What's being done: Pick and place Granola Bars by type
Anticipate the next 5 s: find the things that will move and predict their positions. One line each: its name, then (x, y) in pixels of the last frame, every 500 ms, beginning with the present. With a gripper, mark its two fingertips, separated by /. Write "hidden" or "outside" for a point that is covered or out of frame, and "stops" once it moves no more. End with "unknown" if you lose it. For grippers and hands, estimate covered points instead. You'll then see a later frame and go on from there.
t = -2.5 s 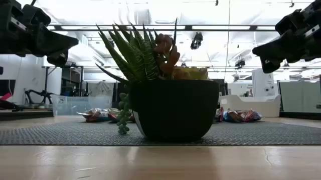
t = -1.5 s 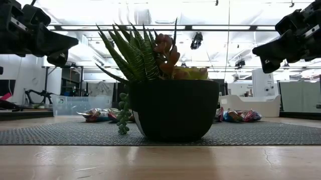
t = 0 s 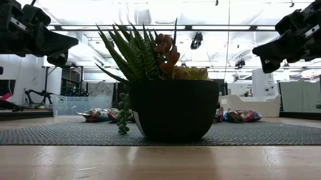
robot's left gripper: (78, 49)/(78, 49) (78, 49)/(78, 49) (78, 50)/(78, 50) (81, 27)/(81, 27) (87, 9)/(87, 9) outside outside outside outside outside (109, 3)/outside
robot's right gripper: (253, 52)/(253, 52) (253, 52)/(253, 52) (253, 52)/(253, 52) (253, 52)/(253, 52) (253, 24)/(253, 24) (249, 18)/(249, 18) (253, 4)/(253, 4) (239, 2)/(239, 2) outside (216, 5)/(216, 7) outside/(215, 2)

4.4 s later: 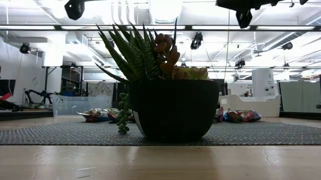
robot's left gripper: outside (109, 1)/outside outside (102, 8)/outside (101, 35)/(109, 31) (95, 62)/(104, 62) (95, 81)/(105, 83) (88, 98)/(98, 99) (93, 100)/(104, 101) (92, 108)/(103, 107) (92, 112)/(104, 112)
robot's right gripper: (217, 5)/(217, 5) outside/(215, 4) outside (215, 4)/(217, 15) (214, 7)/(216, 17) (216, 13)/(218, 22) stops

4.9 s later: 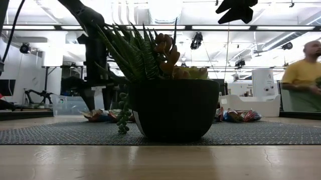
silver and blue wrapped granola bar: (94, 114) (94, 114) (93, 114) (91, 114) (104, 104) (130, 64) (149, 25) hidden hidden hidden hidden
robot's left gripper: (93, 112)/(104, 112) (92, 112)/(104, 112) (94, 114)/(99, 113) (96, 113)/(98, 113) (105, 105)/(106, 105) (138, 61)/(139, 60) (155, 16)/(156, 15) outside outside outside outside
robot's right gripper: (217, 14)/(218, 23) (217, 14)/(218, 23) (217, 14)/(218, 23) (217, 14)/(218, 23) (217, 14)/(218, 22) (216, 13)/(217, 22) (211, 2)/(213, 12) outside outside outside outside

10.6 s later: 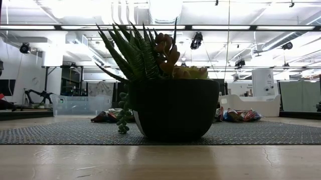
silver and blue wrapped granola bar: hidden hidden hidden hidden hidden hidden hidden hidden hidden (204, 13) (222, 35)
robot's right gripper: outside outside outside outside outside outside outside outside outside (198, 10)/(200, 12) (217, 36)/(219, 37)

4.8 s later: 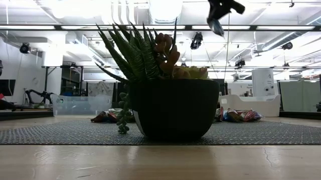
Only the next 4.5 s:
silver and blue wrapped granola bar: (216, 25) (230, 47) (234, 60) (236, 71) hidden hidden hidden hidden hidden hidden
robot's right gripper: (210, 25)/(212, 25) (223, 48)/(225, 48) (231, 68)/(233, 68) (230, 76)/(233, 77) (229, 86)/(232, 86) (228, 96)/(231, 97) (224, 95)/(229, 96) (220, 90)/(228, 91) (209, 57)/(213, 59) (203, 19)/(203, 19)

